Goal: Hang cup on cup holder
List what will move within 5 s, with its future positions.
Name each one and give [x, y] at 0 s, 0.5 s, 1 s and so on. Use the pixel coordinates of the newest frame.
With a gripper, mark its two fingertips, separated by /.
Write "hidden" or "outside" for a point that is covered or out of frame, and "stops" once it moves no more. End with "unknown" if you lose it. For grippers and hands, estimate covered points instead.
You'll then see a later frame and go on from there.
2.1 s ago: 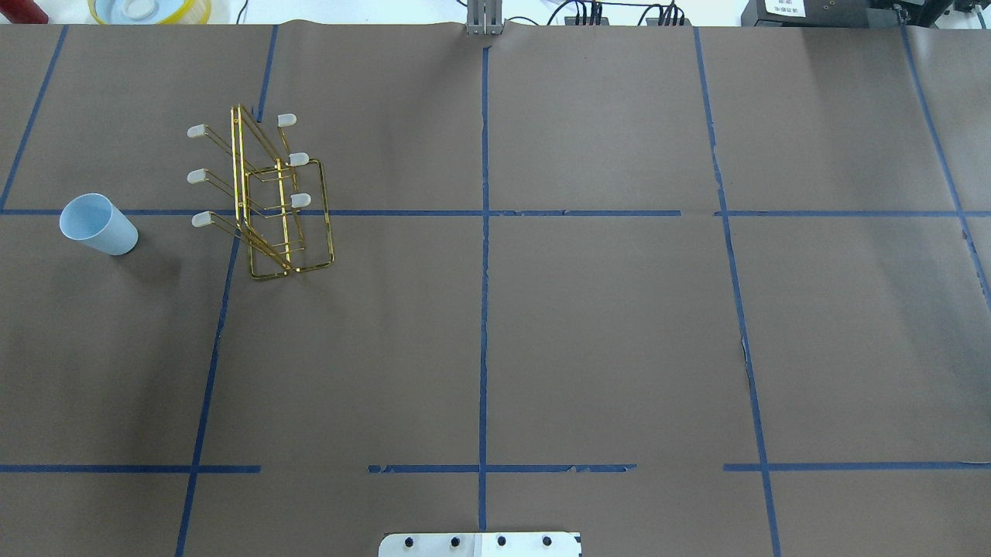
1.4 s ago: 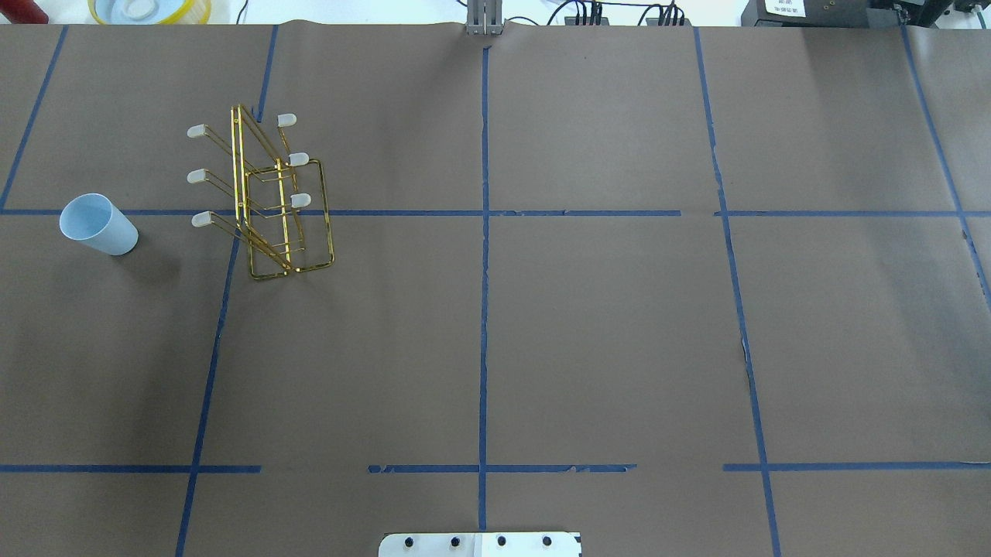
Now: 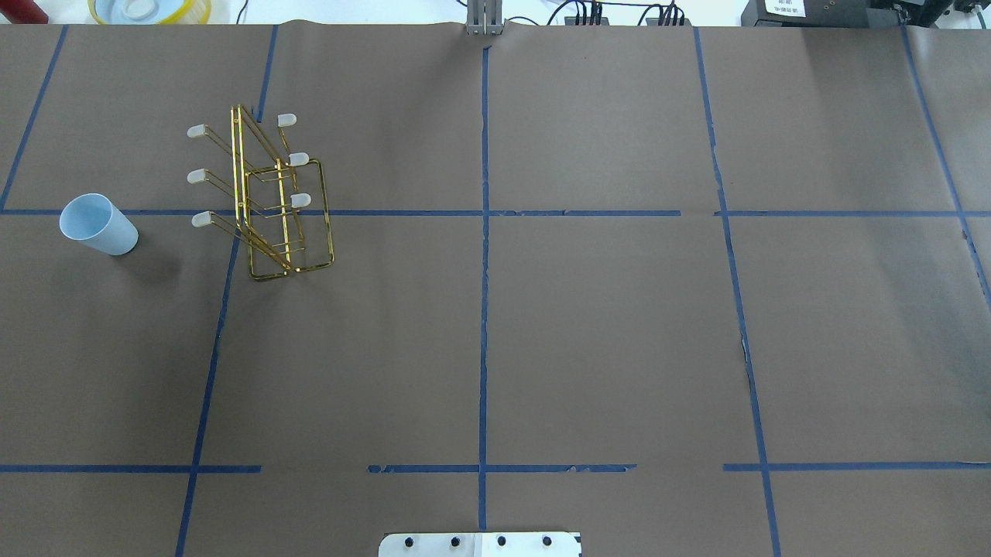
robot's left gripper: outside outside outside outside outside/[6, 110] outside/[38, 134] outside/[26, 165] outside/[18, 176] outside/[40, 197] [2, 219]/[64, 218] [27, 232]/[88, 231]

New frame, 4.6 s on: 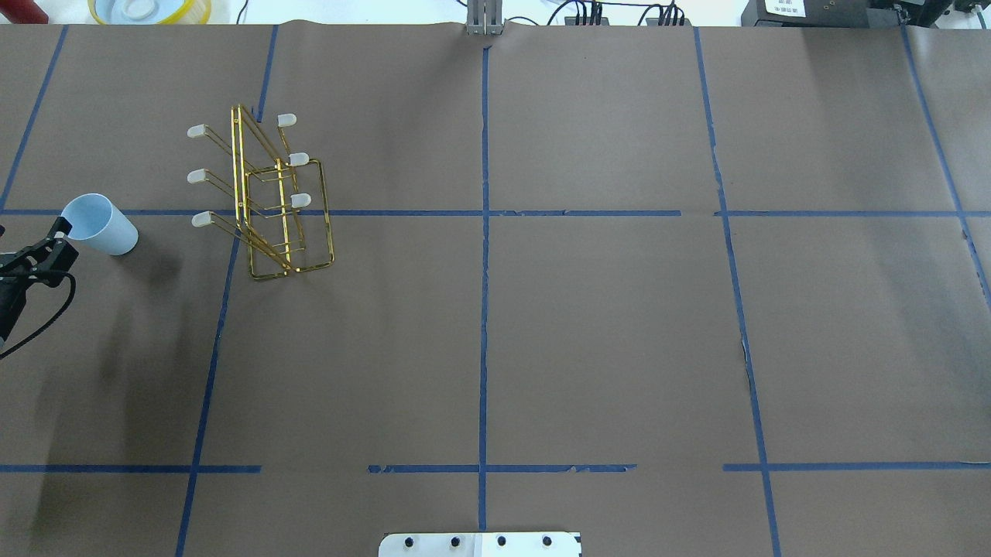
robot's left gripper: [3, 222]/[66, 221] [34, 236]/[95, 236] [52, 242]/[111, 243] [67, 249]/[125, 251] [64, 240]/[122, 241] [67, 226]/[124, 226] [77, 217]/[133, 215] [85, 219]/[140, 218] [94, 223]/[148, 222] [93, 221]/[147, 219] [85, 215]/[139, 213]

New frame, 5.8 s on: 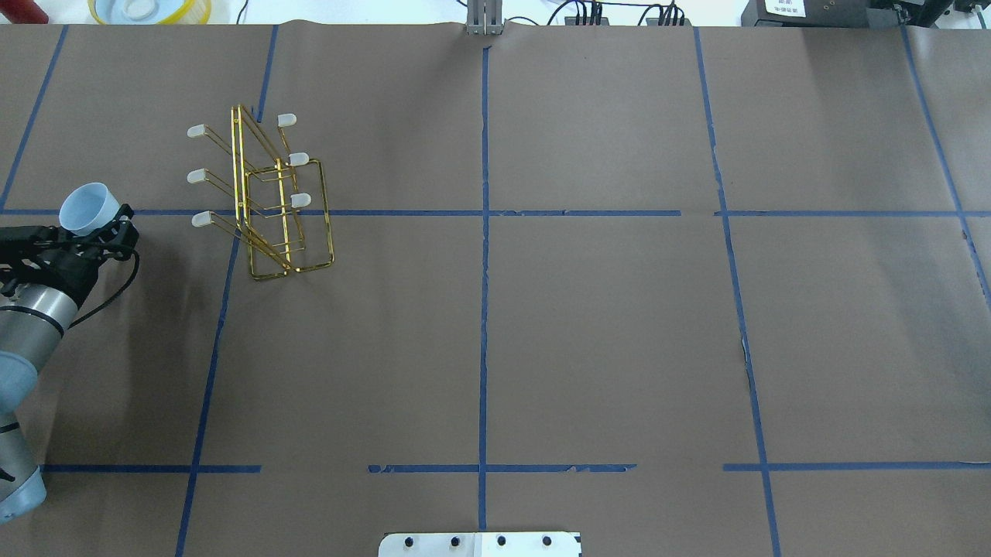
light blue cup: [91, 212] [62, 213] [34, 191] [20, 167] hidden hidden hidden hidden [23, 169] [69, 182] [82, 193]
robot's left gripper: [90, 210]/[128, 209] [63, 213]/[104, 216] [26, 181]/[77, 199] [2, 149]/[58, 179] outside/[3, 141] outside outside outside [32, 133]/[18, 154] [87, 153]/[69, 174] [103, 166]/[88, 188]

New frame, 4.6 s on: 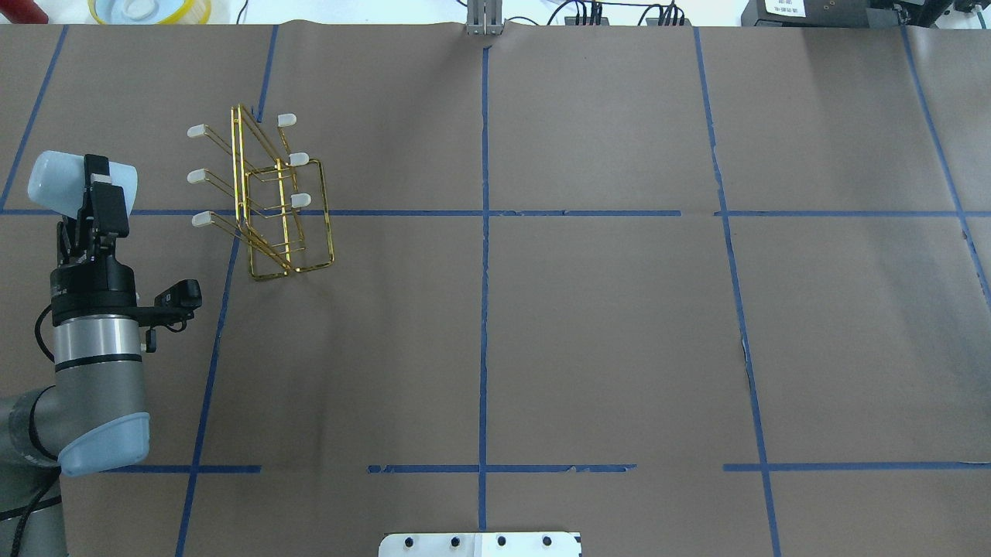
light blue cup: [82, 186] [82, 195] [95, 199] [110, 201] [142, 200] [166, 201] [180, 204] [185, 206] [197, 217] [214, 232] [214, 232]
robot's left gripper: [98, 158]/[79, 179] [97, 168]/[83, 190] [96, 169]/[81, 193] [126, 176]/[105, 199] [164, 177]/[140, 198] [185, 177]/[160, 198] [198, 180]/[172, 200] [200, 180]/[174, 200] [203, 180]/[167, 208] [186, 173]/[154, 203] [103, 161]/[105, 199]

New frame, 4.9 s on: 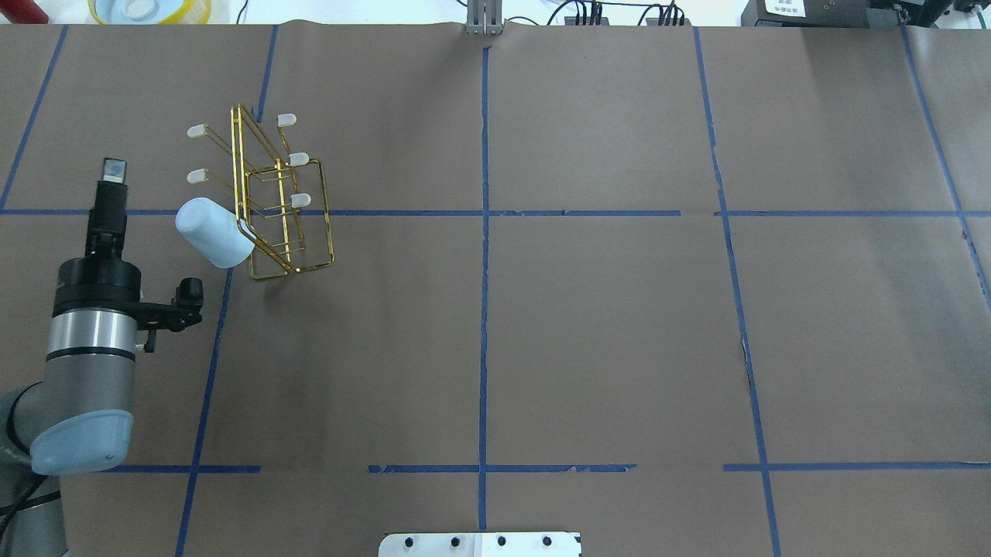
robot's left gripper: [117, 162]/[110, 199] [53, 162]/[110, 203] [63, 176]/[147, 207] [85, 168]/[163, 192] [92, 154]/[159, 182] [76, 175]/[134, 201] outside/[52, 200] outside outside outside outside

